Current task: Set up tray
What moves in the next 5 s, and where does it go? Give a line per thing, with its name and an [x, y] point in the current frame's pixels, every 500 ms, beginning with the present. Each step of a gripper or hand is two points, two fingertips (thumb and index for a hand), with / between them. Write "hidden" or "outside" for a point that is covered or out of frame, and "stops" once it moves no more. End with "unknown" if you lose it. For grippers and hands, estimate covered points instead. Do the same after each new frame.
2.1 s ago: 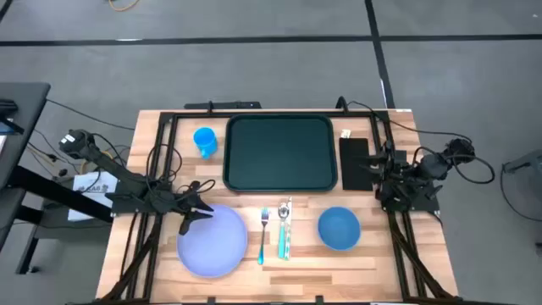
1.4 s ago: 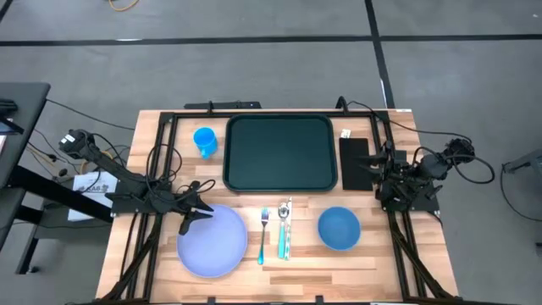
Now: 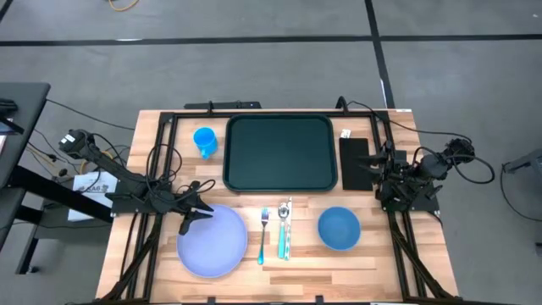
robot's left gripper: [214, 212]/[213, 216] [214, 212]/[213, 216] [214, 212]/[213, 216] [214, 212]/[213, 216] [214, 212]/[213, 216] [216, 201]/[216, 205] [217, 194]/[218, 199] [218, 194]/[219, 198] [216, 183]/[217, 187] [218, 193]/[219, 198] [208, 181]/[209, 186]

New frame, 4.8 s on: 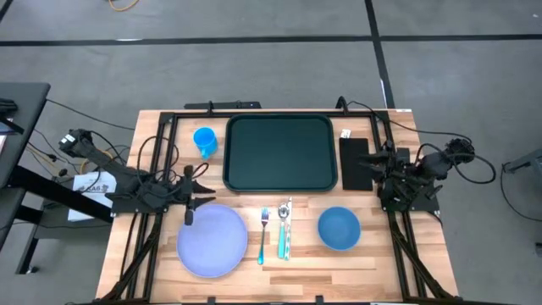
robot's left gripper: [216, 192]/[216, 197] [199, 175]/[201, 179] [200, 172]/[203, 175] [202, 159]/[205, 161] [202, 159]/[206, 161] [200, 155]/[208, 160] [201, 150]/[211, 153] [198, 158]/[208, 161] [201, 158]/[211, 161] [201, 155]/[211, 157] [202, 158]/[212, 161]
robot's right gripper: [357, 163]/[357, 157] [348, 182]/[348, 174] [346, 174]/[346, 166] [342, 172]/[344, 164] stops

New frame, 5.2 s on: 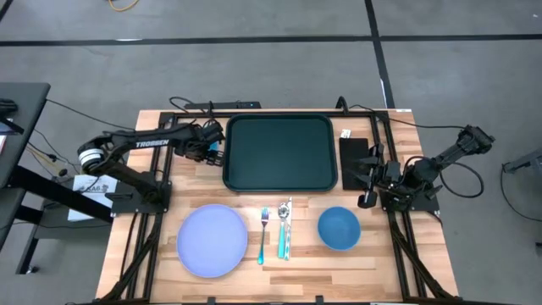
blue cup: [205, 142] [205, 142] [205, 142] [205, 142] [205, 142] [205, 142] [205, 142] [205, 142] [206, 139] [212, 131] [224, 118]
robot's left gripper: [202, 157]/[211, 160] [202, 158]/[211, 162] [201, 157]/[211, 160] [201, 156]/[208, 158] [202, 154]/[207, 156] [202, 155]/[208, 157] [201, 154]/[207, 156] [203, 156]/[206, 157] [200, 153]/[203, 154] [204, 144]/[207, 145] [218, 129]/[219, 131]
robot's right gripper: [343, 169]/[344, 161] [343, 169]/[344, 161] [343, 169]/[344, 161] [343, 169]/[344, 161] [343, 169]/[344, 161] [343, 169]/[344, 161] [343, 169]/[344, 161] [343, 169]/[344, 161] [339, 173]/[341, 165] [334, 197]/[333, 188] [328, 187]/[328, 180]

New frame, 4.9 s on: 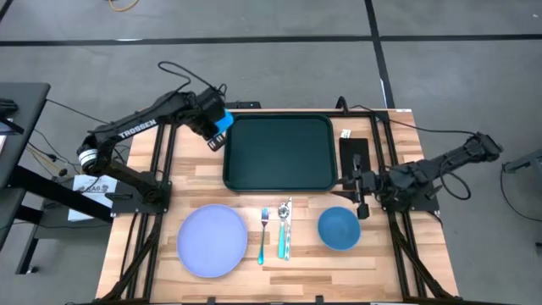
blue cup: [221, 121] [234, 105] [249, 106] [251, 112] [247, 115] [254, 117] [254, 122] [256, 125] [257, 126] [257, 129] [257, 131]
robot's left gripper: [214, 131]/[215, 133] [242, 122]/[242, 122] [260, 128]/[260, 128] [260, 120]/[260, 120] [257, 132]/[257, 132] [255, 137]/[255, 137] [250, 134]/[250, 134] [257, 142]/[257, 142] [260, 142]/[260, 142] [259, 143]/[259, 144] [258, 146]/[258, 146]
robot's right gripper: [329, 191]/[329, 184] [325, 178]/[325, 172] stops

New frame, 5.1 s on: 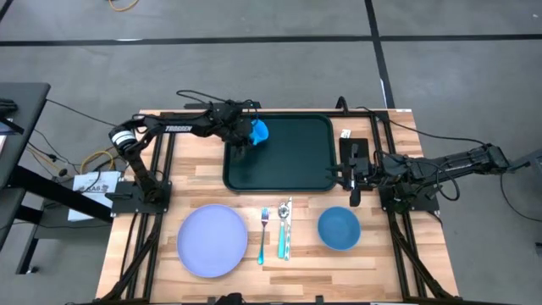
robot's left gripper: [258, 147]/[258, 148] [255, 143]/[255, 146] [249, 146]/[250, 150] [246, 139]/[246, 143] [240, 126]/[241, 131] [244, 114]/[245, 118] [250, 126]/[250, 126] stops

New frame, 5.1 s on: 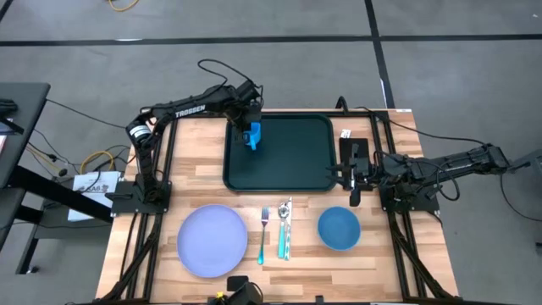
blue cup: [250, 133] [250, 133] [250, 133] [248, 134] [244, 136] [238, 131] [238, 129] stops
hand on the left: outside outside outside outside outside [211, 299]/[206, 290] [212, 296]/[207, 286] [213, 292]/[207, 282] [213, 289]/[208, 279] outside outside
robot's left gripper: [251, 130]/[251, 130] [251, 129]/[251, 129] [252, 130]/[252, 130] [249, 131]/[249, 131] [239, 133]/[239, 133] [234, 126]/[234, 126] [238, 121]/[238, 121] [238, 116]/[238, 116] [237, 114]/[237, 114] [236, 112]/[236, 112] [233, 111]/[233, 111]

